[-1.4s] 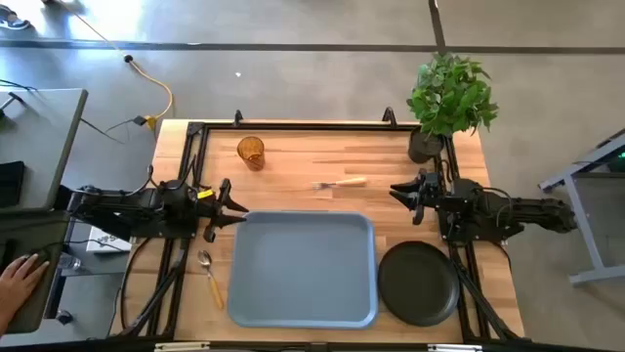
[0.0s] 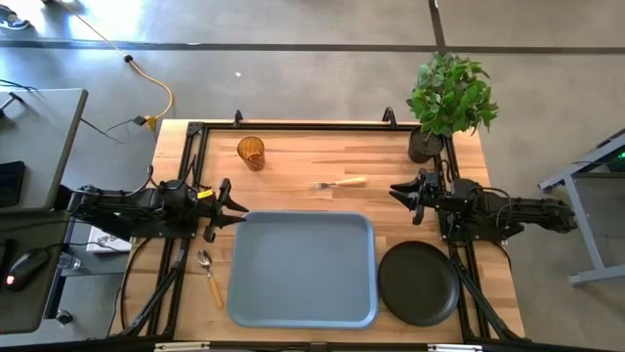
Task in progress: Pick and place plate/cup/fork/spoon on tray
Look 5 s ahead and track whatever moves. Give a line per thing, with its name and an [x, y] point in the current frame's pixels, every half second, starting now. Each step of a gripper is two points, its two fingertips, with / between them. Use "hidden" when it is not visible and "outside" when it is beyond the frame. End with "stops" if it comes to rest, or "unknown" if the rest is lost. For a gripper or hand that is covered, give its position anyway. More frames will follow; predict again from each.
robot's right gripper: [390, 192]/[390, 187] [390, 192]/[390, 187] [390, 192]/[390, 187] [390, 192]/[390, 187] [391, 188]/[391, 184] [410, 172]/[410, 167] [412, 198]/[412, 192] [405, 222]/[405, 216] [402, 238]/[402, 232] [400, 247]/[399, 240] [395, 255]/[392, 246]

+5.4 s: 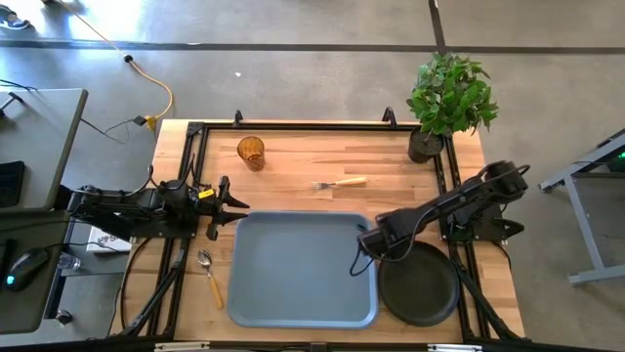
black round plate: [419, 284] [417, 286] [414, 288] [413, 291] [382, 277] [347, 254] [305, 215] [301, 237] [297, 260] [295, 269] [295, 268]
robot's right gripper: [391, 255]/[388, 247] [390, 257]/[387, 249] [392, 254]/[392, 253] [401, 252]/[401, 252] [402, 246]/[402, 246] [370, 229]/[370, 229] [338, 204]/[338, 204] [326, 225]/[326, 225] [331, 246]/[331, 246] [332, 252]/[332, 252] [329, 252]/[329, 252]

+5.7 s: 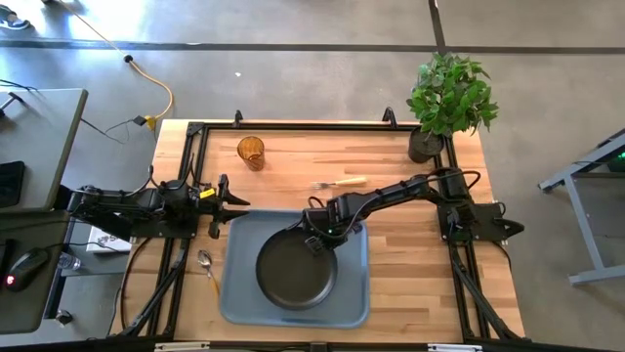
black round plate: [296, 268] [296, 268] [296, 268] [296, 268] [296, 268] [298, 268] [303, 267] [312, 267] [318, 267] stops
blue plastic tray: [295, 268] [295, 268] [295, 268] [295, 268] [295, 268] [297, 268] [302, 268] [312, 268] [318, 267] stops
robot's left gripper: [250, 206]/[249, 213] [250, 206]/[249, 213] [250, 206]/[249, 213] [250, 206]/[249, 212] [250, 206]/[249, 212] [250, 206]/[249, 212] [250, 206]/[249, 212] [250, 205]/[249, 212] [250, 203]/[250, 209] [246, 188]/[245, 192] [243, 180]/[242, 184]
robot's right gripper: [329, 249]/[329, 249] [325, 249]/[330, 246] [330, 239]/[335, 237] [349, 245]/[355, 244] [364, 256]/[370, 255] [365, 263]/[370, 263] [372, 262]/[378, 262] [382, 262]/[388, 261] [385, 261]/[391, 260] [373, 247]/[379, 246] [365, 223]/[371, 220]

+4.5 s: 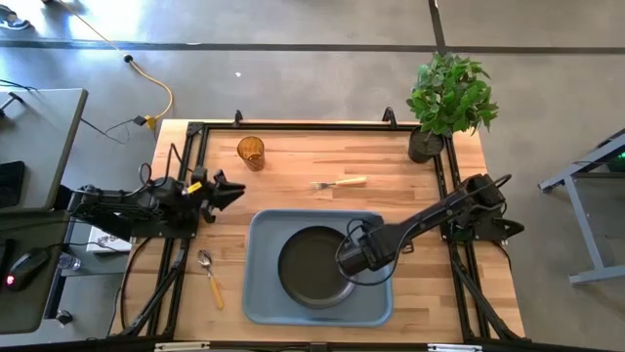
robot's left gripper: [246, 188]/[245, 192] [243, 180]/[242, 184] [236, 168]/[237, 170] [244, 180]/[244, 179] [248, 229]/[252, 227] [231, 263]/[237, 262] [213, 281]/[220, 280] [212, 283]/[219, 283] stops
robot's right gripper: [373, 247]/[379, 246] [365, 223]/[371, 220] [363, 204]/[368, 200] [365, 191]/[370, 186] [365, 189]/[369, 184] [365, 187]/[369, 181] [359, 185]/[362, 179] stops

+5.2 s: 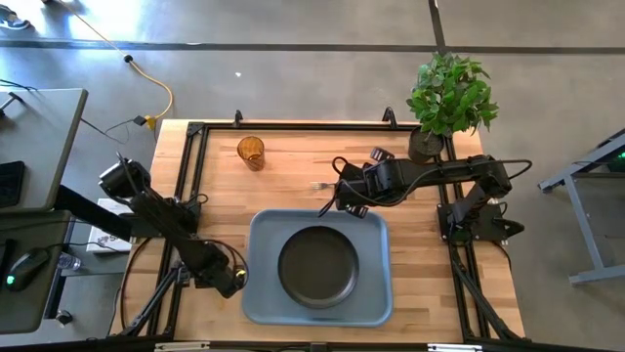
spoon with wooden handle: hidden hidden [210, 284] [222, 276] [231, 270] [231, 270] [232, 270] [234, 272] [236, 273] [237, 272] hidden
robot's left gripper: [211, 285]/[218, 285] [207, 284]/[214, 284] [207, 287]/[209, 287] [226, 280]/[226, 280] [228, 276]/[228, 276] [227, 275]/[229, 275] [228, 273]/[237, 273] [227, 272]/[236, 273] [230, 272]/[237, 273] [232, 272]/[235, 272] [239, 269]/[241, 269]

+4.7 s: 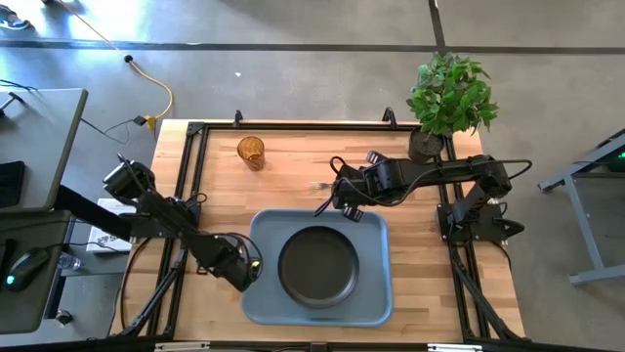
spoon with wooden handle: [236, 271] hidden [261, 251] [261, 260] [261, 265] stops
robot's left gripper: [235, 271]/[237, 271] [245, 262]/[247, 262] [259, 252]/[261, 252] [262, 262]/[265, 262] [259, 268]/[261, 268] [257, 270]/[260, 270] [255, 269]/[261, 269] [256, 268]/[263, 268] [250, 261]/[257, 262] [251, 218]/[257, 221] [249, 188]/[253, 193]

